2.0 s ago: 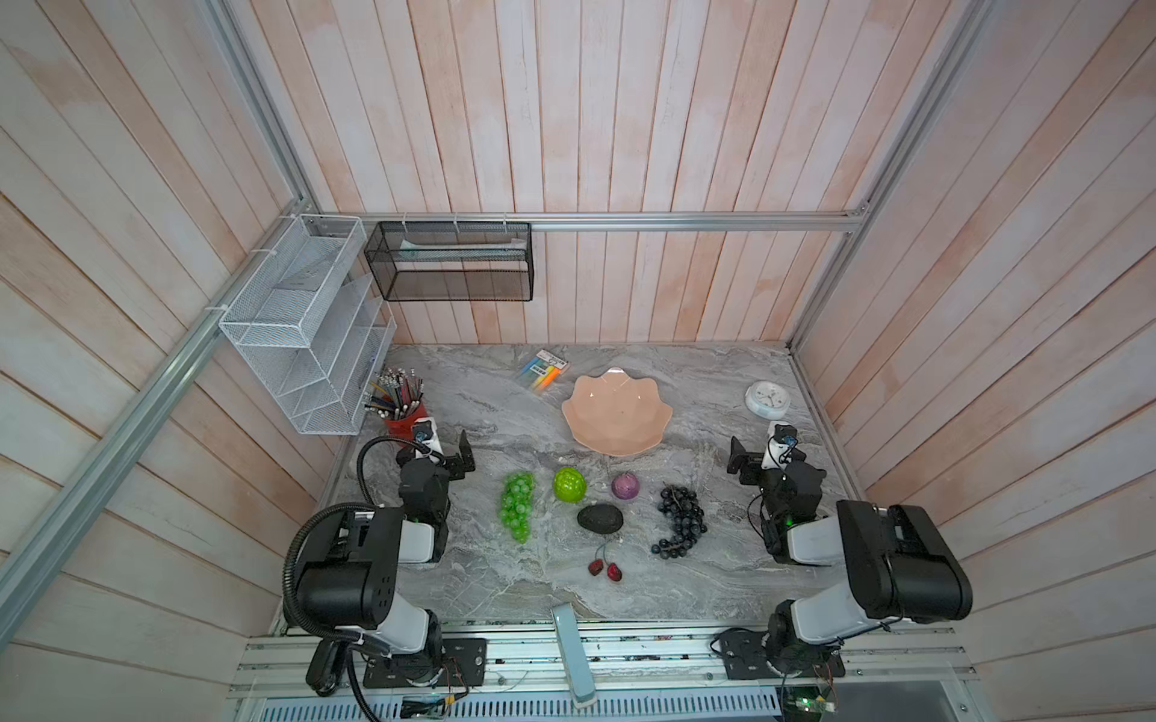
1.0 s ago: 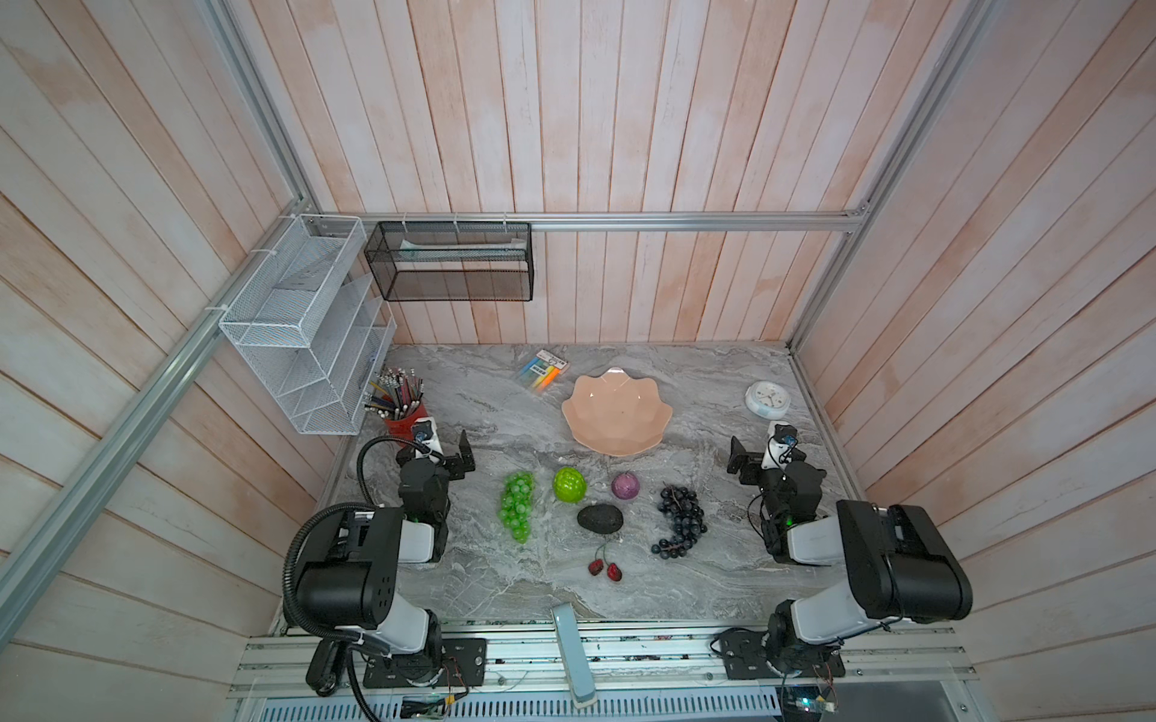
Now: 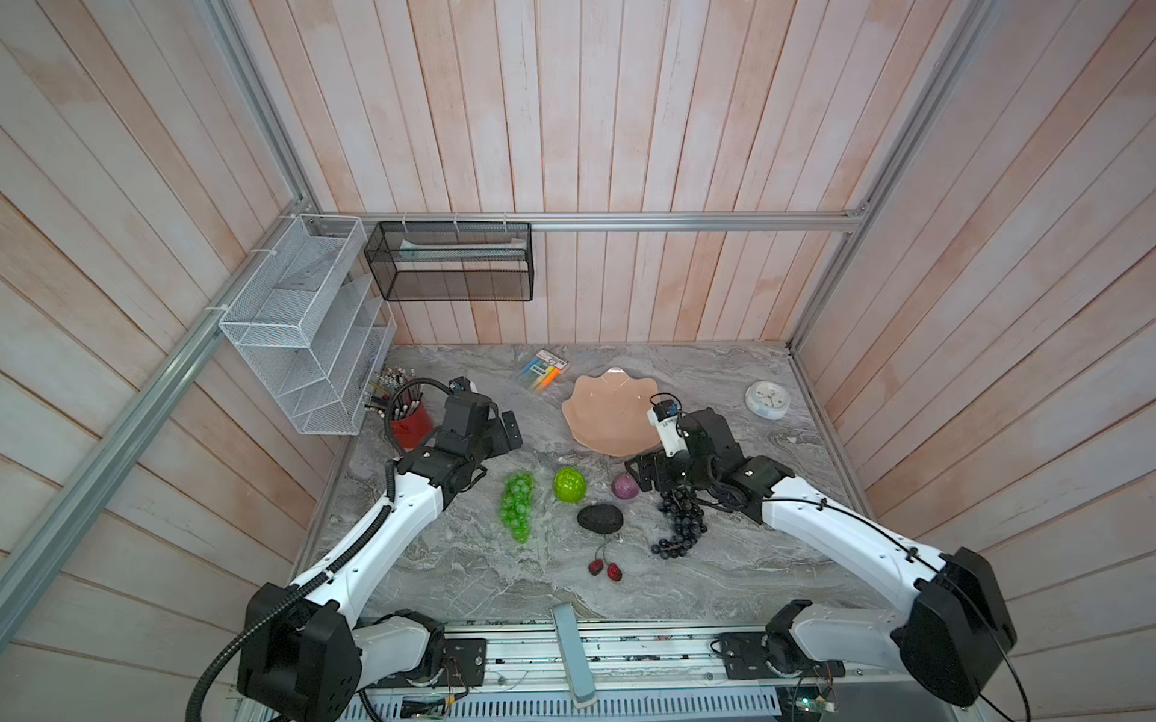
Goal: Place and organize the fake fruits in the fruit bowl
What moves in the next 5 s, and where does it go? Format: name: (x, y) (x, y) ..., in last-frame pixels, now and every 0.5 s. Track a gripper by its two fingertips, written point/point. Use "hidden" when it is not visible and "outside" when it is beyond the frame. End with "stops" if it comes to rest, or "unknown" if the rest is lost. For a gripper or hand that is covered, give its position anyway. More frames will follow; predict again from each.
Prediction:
purple passion fruit: (625, 486) (625, 486) (625, 486) (626, 471) (623, 443) (621, 415) stops
robot's left gripper: (469, 436)/(513, 423) (469, 432)/(513, 419) (464, 431)/(507, 416) (460, 429)/(503, 414) (468, 432)/(511, 417) (469, 435)/(513, 422) (473, 435)/(517, 423) (514, 445)/(556, 440) (554, 486)/(595, 490) (557, 488)/(585, 490) (549, 482)/(584, 483)
robot's right gripper: (628, 464)/(660, 453) (612, 490)/(643, 477) (612, 488)/(634, 478) (622, 451)/(642, 443) (617, 396)/(635, 392) (609, 402)/(626, 397) (604, 406)/(627, 399) (602, 389)/(631, 378) (634, 403)/(666, 393) stops

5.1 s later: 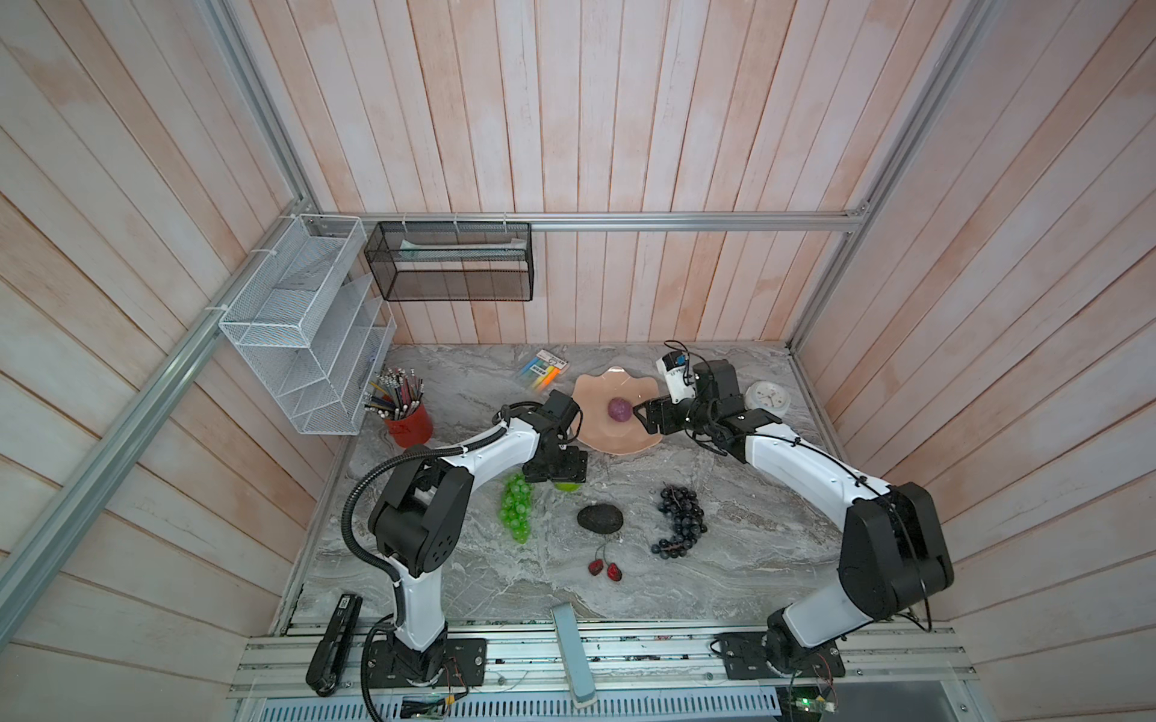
green apple: (567, 475) (569, 475) (570, 475) (571, 461) (582, 424) (597, 398) (597, 399) (601, 402) (605, 414) stops
robot's left gripper: (548, 478)/(583, 478) (554, 469)/(585, 469) (555, 476)/(588, 476) (556, 475)/(584, 476) (574, 411)/(602, 410) (587, 399)/(613, 396) (587, 402)/(612, 398) (591, 403)/(619, 399) (589, 406)/(620, 401) (584, 393)/(617, 389) (545, 432)/(580, 427)
robot's right gripper: (635, 410)/(663, 401) (635, 411)/(663, 402) (634, 411)/(662, 403) (634, 411)/(662, 403) (637, 413)/(665, 405) (646, 425)/(673, 418) (648, 430)/(673, 424) (649, 431)/(674, 425) (648, 432)/(675, 425) (641, 437)/(668, 429) (602, 487)/(627, 468)

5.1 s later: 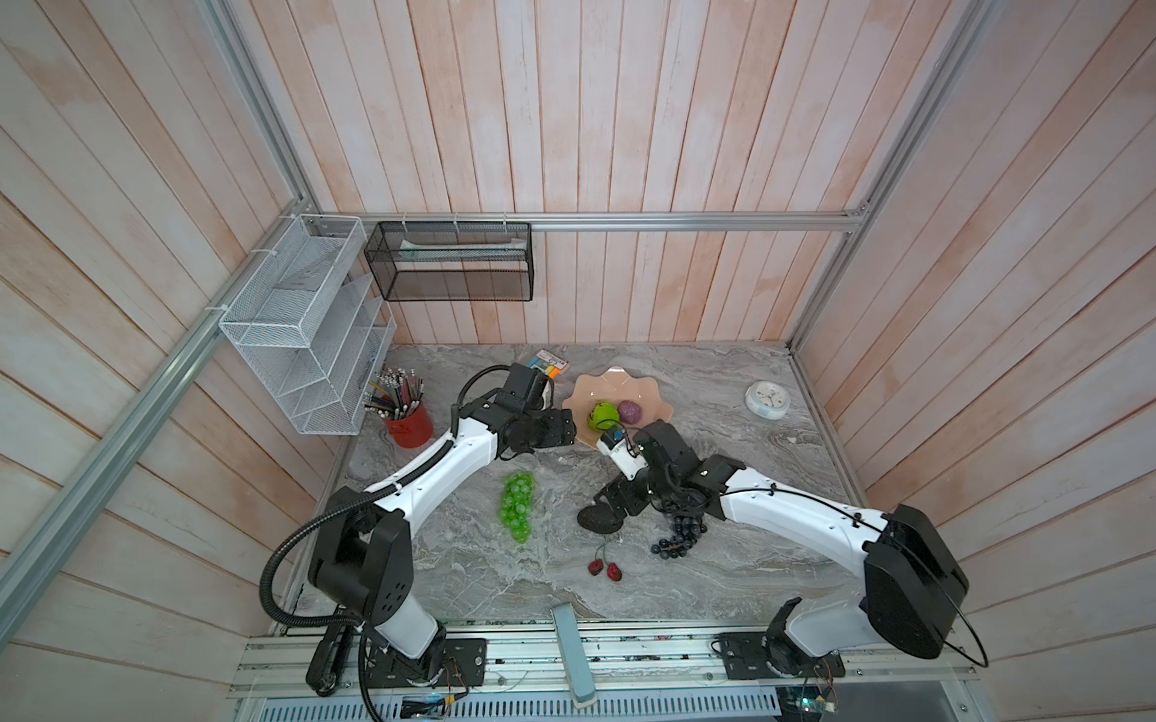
dark avocado: (600, 518) (600, 518) (600, 501) (609, 458) (623, 429) (612, 428) stops
robot's left gripper: (539, 436)/(575, 431) (510, 440)/(545, 430) (509, 438)/(544, 427) (504, 437)/(538, 426) (491, 433)/(525, 421) (488, 431)/(522, 419) (492, 435)/(524, 423) (509, 447)/(541, 436) stops
robot's right gripper: (596, 499)/(621, 477) (587, 530)/(608, 505) (594, 527)/(608, 510) (597, 442)/(614, 426) (610, 437)/(624, 419) (603, 434)/(616, 414) (604, 424)/(620, 404) (645, 472)/(663, 463) (659, 499)/(677, 493) (668, 500)/(676, 497) (672, 497)/(673, 497)

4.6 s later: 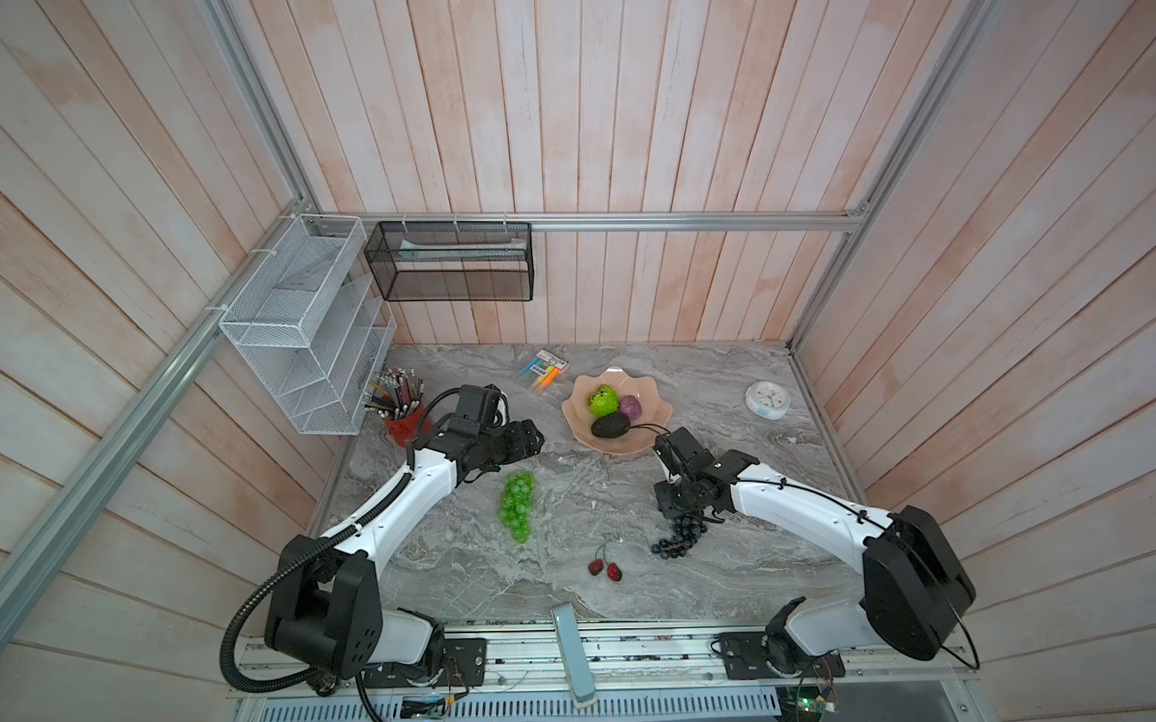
black grape bunch: (681, 522) (681, 523) (681, 523) (657, 455) (627, 417) (615, 416) (608, 417) (619, 424) (628, 426) stops
robot's right gripper: (670, 499)/(673, 498) (672, 493)/(673, 493) (675, 482)/(676, 482) (672, 435)/(673, 435) (649, 379)/(650, 378) (615, 380)/(616, 379) (607, 381)/(608, 381) (627, 397)/(628, 397) (654, 397)/(655, 397) (651, 400)/(652, 400) (645, 391)/(649, 390)

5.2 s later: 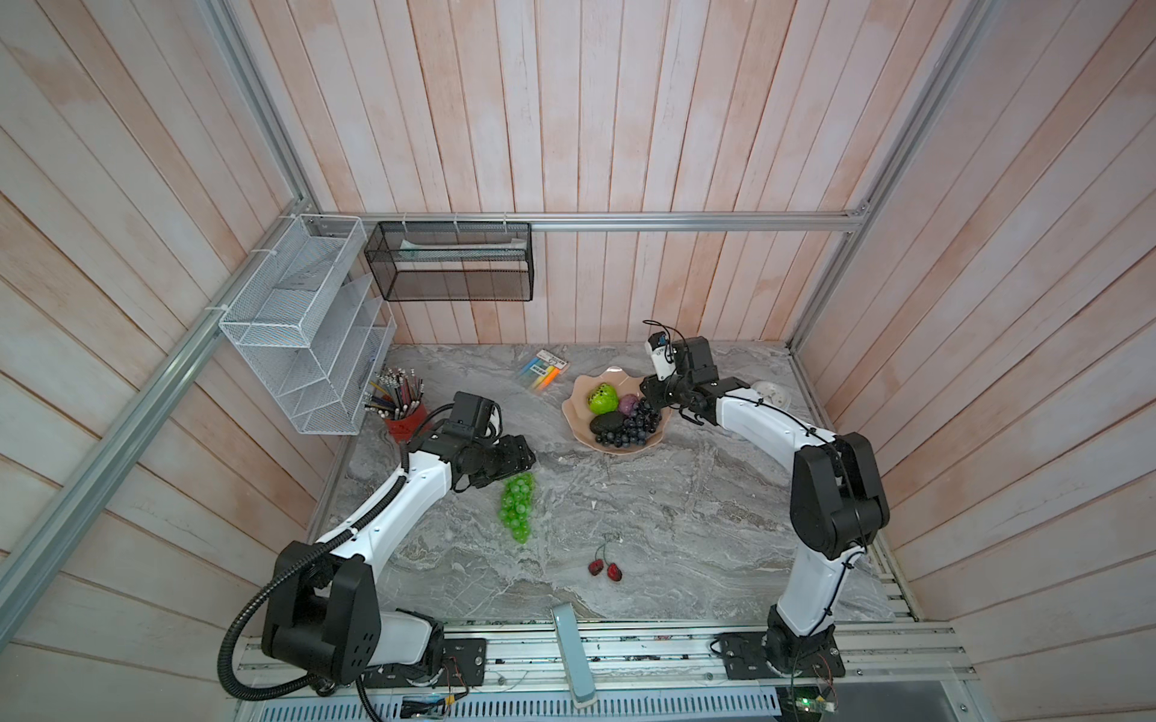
green grape bunch: (517, 504) (517, 504) (517, 504) (517, 504) (517, 504) (516, 504) (515, 505) (512, 508) (518, 504) (532, 495) (590, 429)
robot's left gripper: (504, 471)/(534, 460) (497, 485)/(525, 475) (502, 467)/(530, 459) (510, 467)/(538, 464) (533, 478)/(558, 483) (531, 487)/(551, 491) (527, 484)/(543, 488) (524, 485)/(528, 486) (527, 475)/(528, 475) (540, 464)/(541, 464) (593, 410)/(593, 410)
robot's right gripper: (640, 387)/(654, 382) (626, 390)/(649, 381) (620, 413)/(642, 404) (619, 416)/(640, 408) (636, 427)/(654, 421) (648, 431)/(666, 425) (645, 430)/(663, 425) (644, 431)/(661, 426) (645, 432)/(662, 427) (646, 423)/(662, 418) (658, 415)/(672, 411)

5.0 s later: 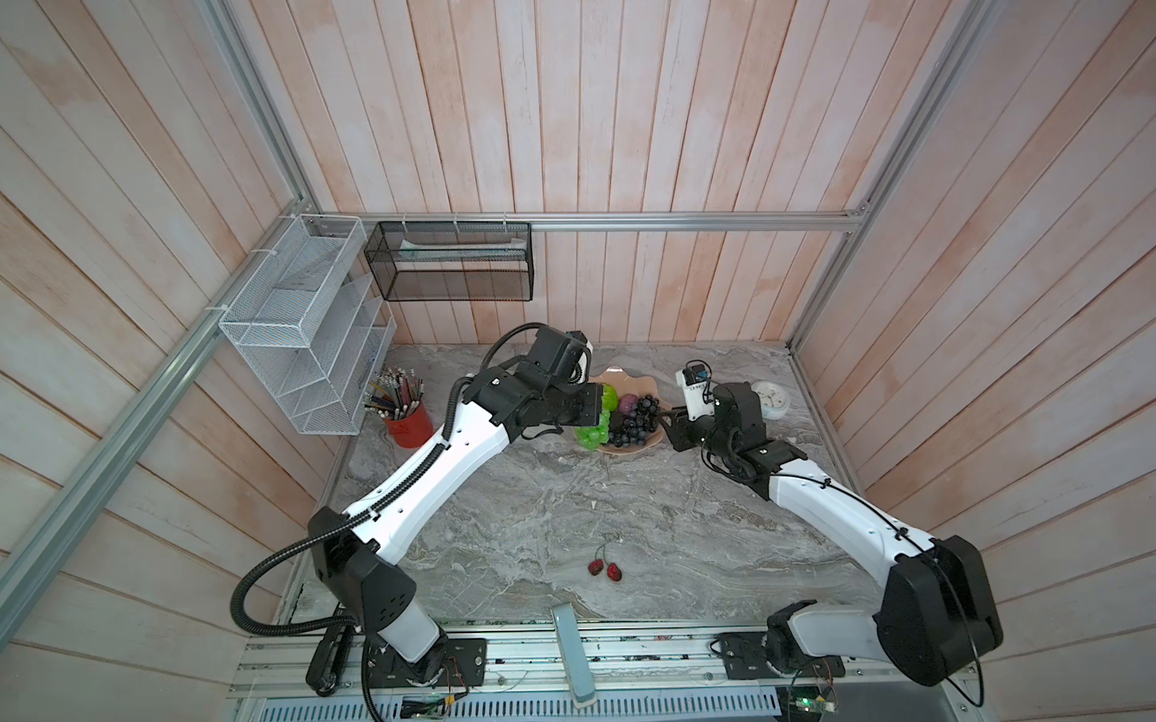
green grape bunch: (594, 424) (621, 426) (629, 420) (617, 429) (607, 433) (611, 426) (614, 420) (606, 416) (593, 416) (587, 414) (585, 410)
robot's left gripper: (597, 408)/(598, 408) (627, 401)/(627, 401) (642, 387)/(643, 387) (614, 406)/(615, 406) (621, 385)/(622, 385) (637, 372)/(637, 372) (626, 395)/(627, 395) (607, 399)/(607, 399) (599, 396)/(600, 396) (583, 397)/(583, 396) (583, 384)/(584, 384)
robot's right gripper: (659, 415)/(672, 411) (666, 420)/(681, 417) (666, 420)/(681, 416) (663, 422)/(678, 418) (657, 416)/(671, 413) (659, 416)/(673, 412) (659, 419)/(674, 415) (650, 424)/(664, 420) (635, 418)/(649, 413) stops

